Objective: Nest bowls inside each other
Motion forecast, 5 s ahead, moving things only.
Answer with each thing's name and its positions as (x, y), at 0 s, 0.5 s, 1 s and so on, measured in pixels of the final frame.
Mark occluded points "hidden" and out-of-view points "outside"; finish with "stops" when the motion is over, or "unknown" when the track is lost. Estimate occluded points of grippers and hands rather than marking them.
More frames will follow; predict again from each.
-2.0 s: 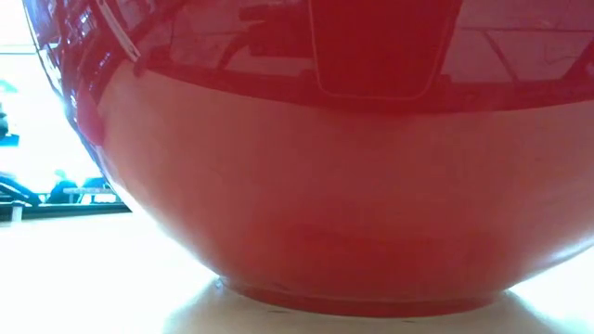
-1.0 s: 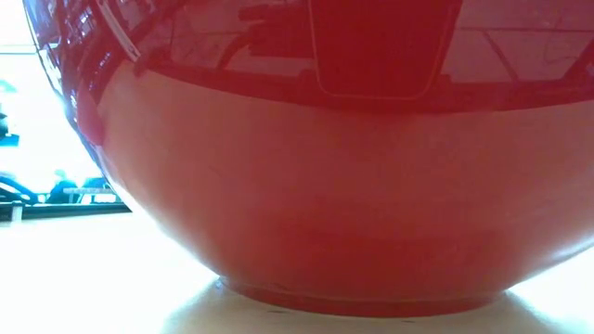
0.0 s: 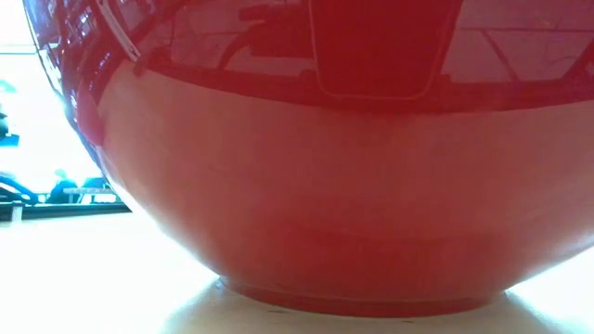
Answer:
glossy red bowl: (342, 136) (342, 136) (342, 136) (342, 136) (342, 136) (342, 136) (342, 136) (333, 144) (327, 148) stops

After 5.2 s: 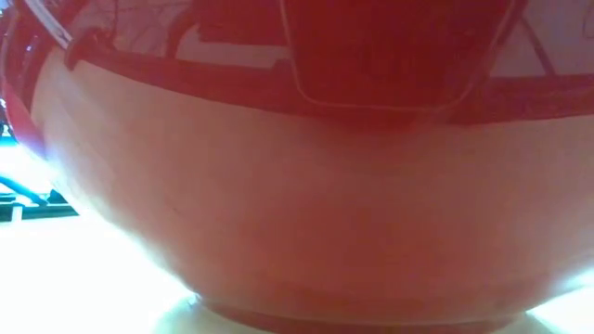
glossy red bowl: (327, 148) (327, 148) (327, 148) (327, 148) (327, 148) (327, 148) (327, 148) (318, 157) (311, 161) stops

